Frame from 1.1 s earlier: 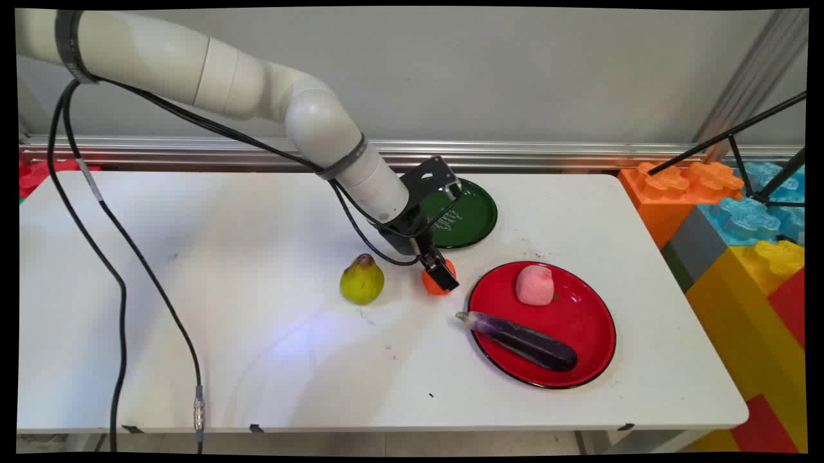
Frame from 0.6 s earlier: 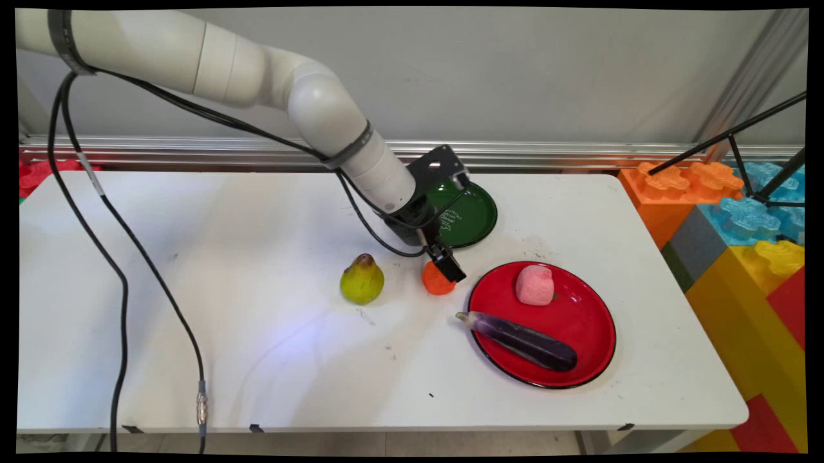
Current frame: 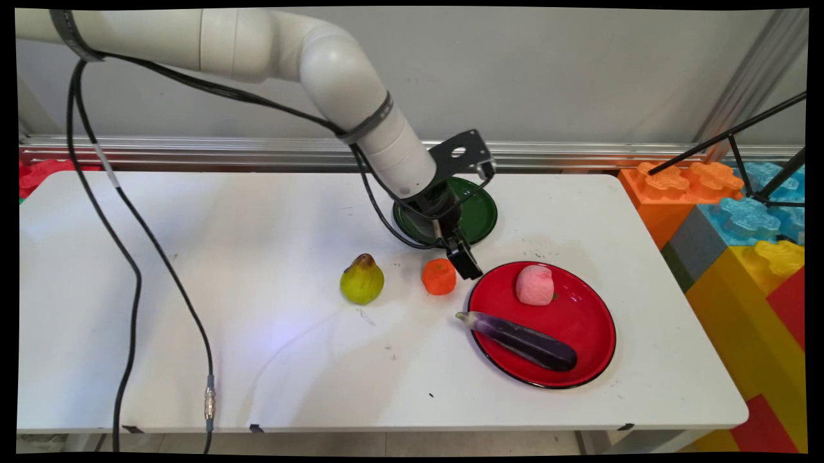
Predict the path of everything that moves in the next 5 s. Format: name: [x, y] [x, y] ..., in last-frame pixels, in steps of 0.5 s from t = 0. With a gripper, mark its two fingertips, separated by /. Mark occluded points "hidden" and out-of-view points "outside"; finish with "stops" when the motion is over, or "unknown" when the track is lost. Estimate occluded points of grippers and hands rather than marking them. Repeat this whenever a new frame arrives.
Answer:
purple eggplant: [520, 340] [520, 340] [520, 340] [520, 340] [520, 340] [520, 340] [520, 340] [523, 338] [530, 336] [543, 318] [543, 294]
black robot gripper: [472, 279]/[482, 273] [489, 290]/[500, 285] [498, 300]/[509, 295] [503, 311]/[511, 293] [501, 328]/[509, 295] [496, 345]/[506, 305] [496, 352]/[506, 313] [500, 348]/[508, 316] [504, 338]/[509, 317] [514, 318]/[519, 300] [513, 294]/[519, 277]

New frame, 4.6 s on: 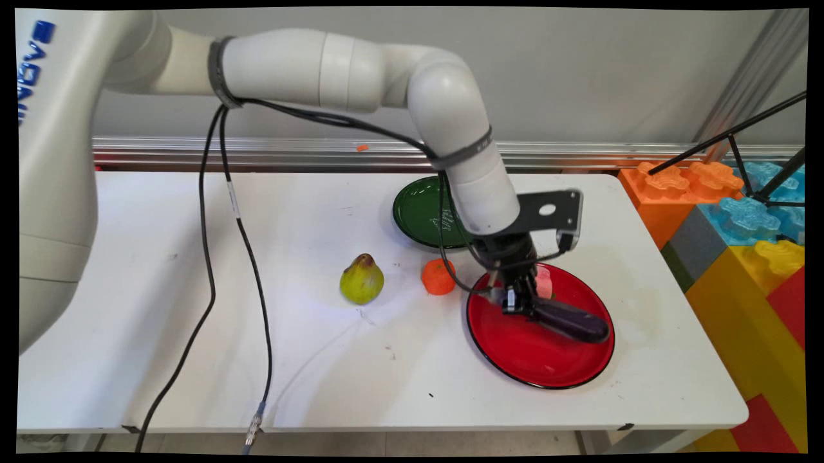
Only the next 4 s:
purple eggplant: [547, 313] [542, 290] [497, 288] [450, 288] [406, 290] [392, 308] [380, 324] [386, 336] [391, 349]
black robot gripper: [518, 313]/[523, 295] [512, 290]/[518, 273] [467, 291]/[475, 272] [420, 293]/[429, 273] [377, 298]/[387, 276] [364, 315]/[374, 294] [354, 333]/[363, 311] [361, 349]/[375, 317] [368, 365]/[388, 323]

